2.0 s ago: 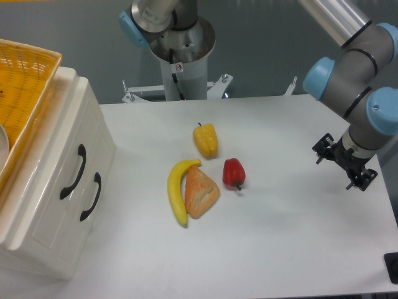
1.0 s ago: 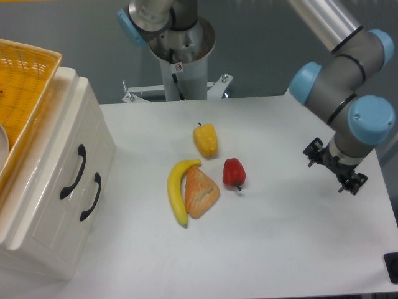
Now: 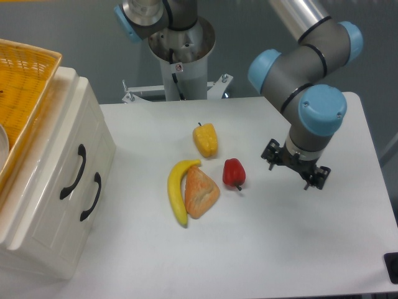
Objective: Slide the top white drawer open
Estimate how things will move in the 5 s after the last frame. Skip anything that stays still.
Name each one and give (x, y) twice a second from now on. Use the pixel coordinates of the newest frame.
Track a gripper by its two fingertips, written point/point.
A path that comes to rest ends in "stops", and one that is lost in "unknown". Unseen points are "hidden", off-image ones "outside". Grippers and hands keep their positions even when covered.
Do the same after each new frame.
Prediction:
gripper: (305, 186)/(272, 168) (286, 170)/(252, 154) (249, 167)/(213, 157) (222, 153)/(187, 143) (199, 154)/(162, 146) (155, 162)/(116, 156) (126, 171)/(87, 162) (116, 178)/(77, 167) (114, 180)/(76, 169) (110, 180)/(72, 168) (107, 180)/(75, 170)

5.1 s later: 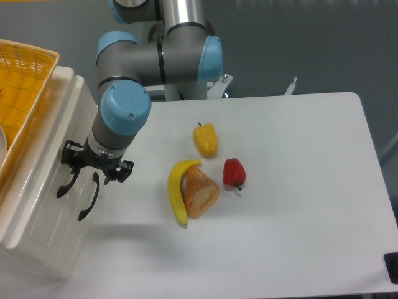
white drawer with black handle: (49, 166) (49, 166) (50, 166) (52, 167) (55, 168) (56, 168) (58, 169) (60, 170) (64, 171) (67, 172) (67, 173)
gripper: (106, 180)/(75, 170) (101, 179)/(75, 170) (97, 178)/(77, 171) (96, 178)/(78, 171) (94, 177)/(81, 173) (93, 177)/(83, 173) (93, 176)/(87, 174) (97, 176)/(91, 174) (107, 178)/(101, 176) (109, 179)/(103, 177) (109, 181)/(103, 179)

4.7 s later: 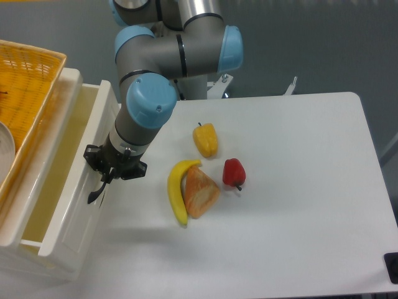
white drawer with black handle: (67, 172) (67, 173) (68, 174) (71, 174) (76, 174) (81, 175) (86, 176) (90, 176) (93, 177) stops
gripper: (110, 179)/(104, 177) (109, 182)/(103, 180) (110, 182)/(104, 180) (116, 183)/(110, 181) (127, 185)/(120, 183) (137, 186)/(131, 185) (146, 187)/(140, 185) (153, 187)/(147, 186) (160, 187)/(154, 186) (170, 189)/(153, 184) (177, 190)/(154, 184)

